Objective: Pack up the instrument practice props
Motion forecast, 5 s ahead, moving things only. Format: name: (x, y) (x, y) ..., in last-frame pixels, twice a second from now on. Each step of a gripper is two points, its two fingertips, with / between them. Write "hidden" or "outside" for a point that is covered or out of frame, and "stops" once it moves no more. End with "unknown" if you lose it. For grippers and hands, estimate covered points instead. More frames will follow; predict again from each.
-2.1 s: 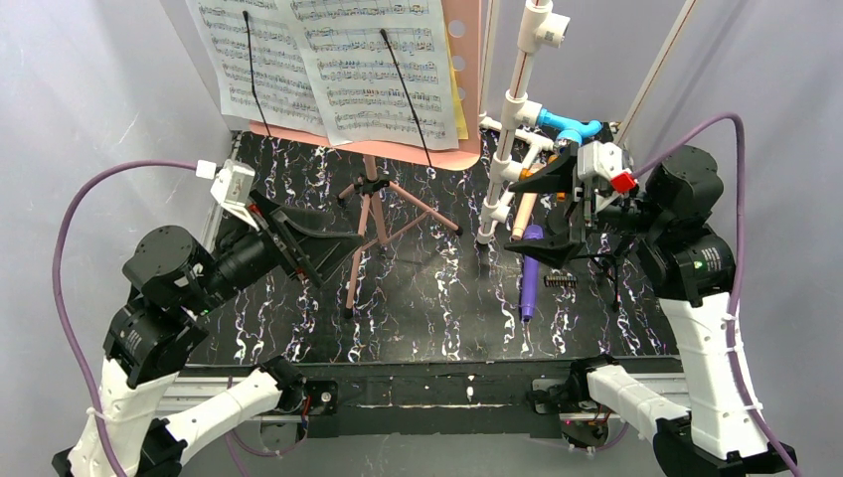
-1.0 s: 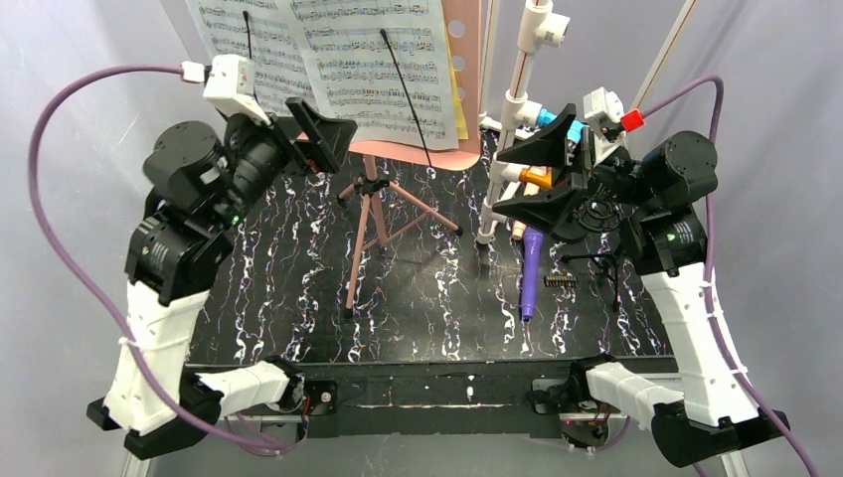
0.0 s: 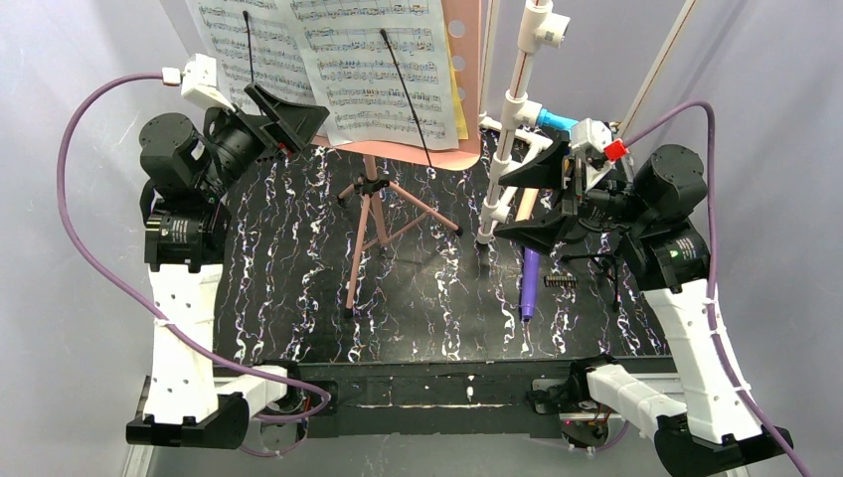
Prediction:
white sheet music page: (375, 62) (376, 63) (377, 66) (375, 68) (375, 68) (357, 66) (321, 68) (279, 85) (242, 147) (269, 190) (281, 213)
yellow sheet music page: (382, 59) (382, 60) (383, 61) (383, 62) (383, 62) (367, 62) (345, 62) (332, 64) (354, 74) (364, 82) (364, 82)
robot's left gripper: (295, 115)/(326, 110) (316, 112)/(336, 109) (329, 110)/(333, 110) (326, 106)/(334, 107) (329, 103)/(337, 103) (332, 101)/(332, 101) (310, 102)/(310, 102) (279, 115)/(279, 115) (239, 171)/(239, 171) (266, 242)/(266, 242) (271, 261)/(271, 261)

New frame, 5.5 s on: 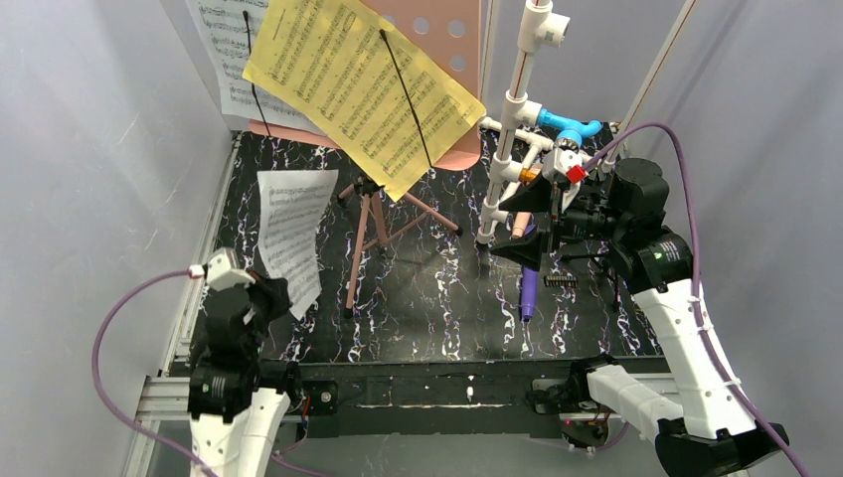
white sheet music page: (294, 235) (283, 211) (286, 201) (289, 209) stops
robot's left gripper: (283, 277)/(283, 277) (283, 219)/(283, 219) (279, 195)/(279, 195) (270, 237)/(270, 237) (261, 247)/(269, 238) (244, 254)/(263, 227) (259, 263)/(272, 233) (283, 253)/(310, 237) (296, 261)/(330, 258) (318, 277)/(348, 297) (338, 255)/(354, 286)
robot's right gripper: (490, 248)/(499, 207) (491, 252)/(499, 211) (491, 257)/(499, 216) (492, 259)/(500, 217) (492, 260)/(500, 218) (491, 256)/(503, 219) (492, 256)/(507, 224) (502, 256)/(522, 231) (510, 268)/(532, 248) (515, 265)/(538, 246) (516, 264)/(540, 247)

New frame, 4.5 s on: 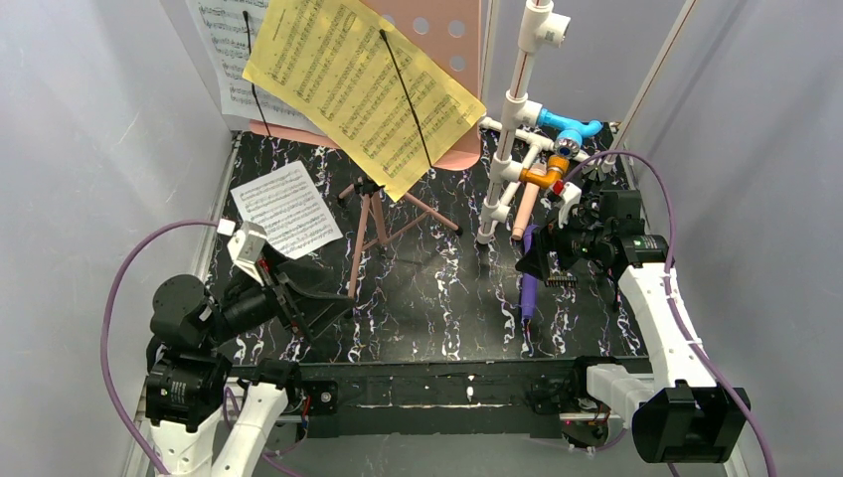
robot's left gripper: (335, 267)/(355, 295) (341, 219)/(350, 229) (343, 202)/(351, 204) (363, 198)/(372, 198) (370, 197)/(380, 198) (374, 197)/(384, 198) (387, 195)/(399, 195) (398, 184)/(411, 186) (374, 165)/(386, 164) (379, 163)/(385, 162) (373, 159)/(376, 159)

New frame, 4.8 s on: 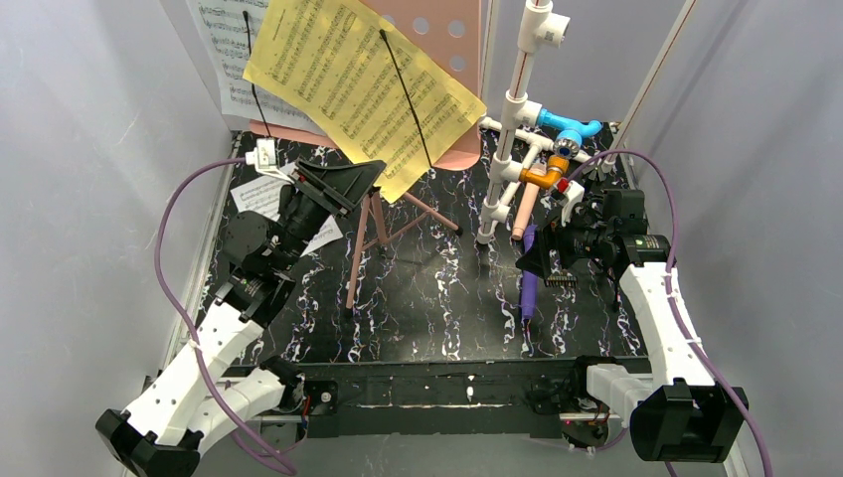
yellow sheet music page: (364, 82) (364, 79) (357, 84) (316, 120) (303, 150) (293, 179) (284, 207) (274, 198) (280, 216) (320, 222) (313, 218)
robot's left gripper: (377, 163)/(383, 162) (375, 157)/(378, 156) (367, 160)/(367, 160) (333, 204)/(333, 204) (304, 243)/(304, 243) (292, 269)/(292, 269) (288, 257)/(288, 257) (290, 257)/(290, 257) (288, 251)/(288, 251) (297, 245)/(297, 245) (290, 228)/(290, 228)

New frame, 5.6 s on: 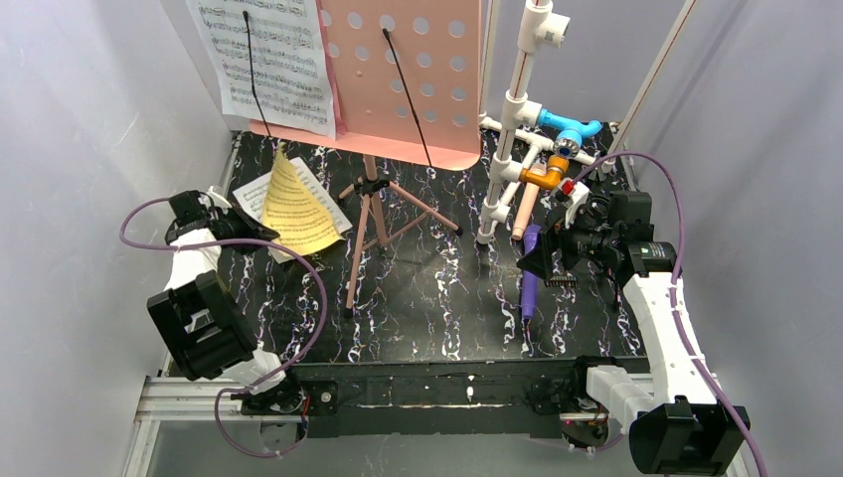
robot's left gripper: (278, 235)/(278, 235) (275, 243)/(275, 242) (260, 252)/(276, 235) (248, 254)/(271, 228) (253, 263)/(273, 234) (247, 276)/(274, 246) (259, 278)/(289, 250) (302, 270)/(331, 257) (325, 278)/(355, 286) (335, 288)/(358, 313) (309, 207)/(342, 236)

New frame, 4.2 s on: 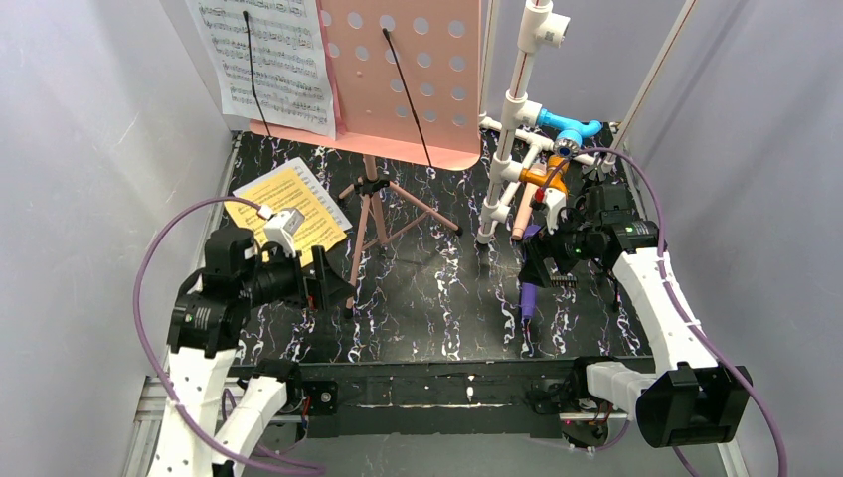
robot's left gripper: (326, 279)/(355, 288) (334, 286)/(357, 313) (308, 199)/(342, 225) (259, 111)/(297, 104) (203, 88)/(223, 63) (215, 105)/(211, 79) (225, 97)/(219, 78) (229, 103)/(225, 90) (232, 101)/(228, 91) (236, 98)/(235, 90) (237, 89)/(237, 89)

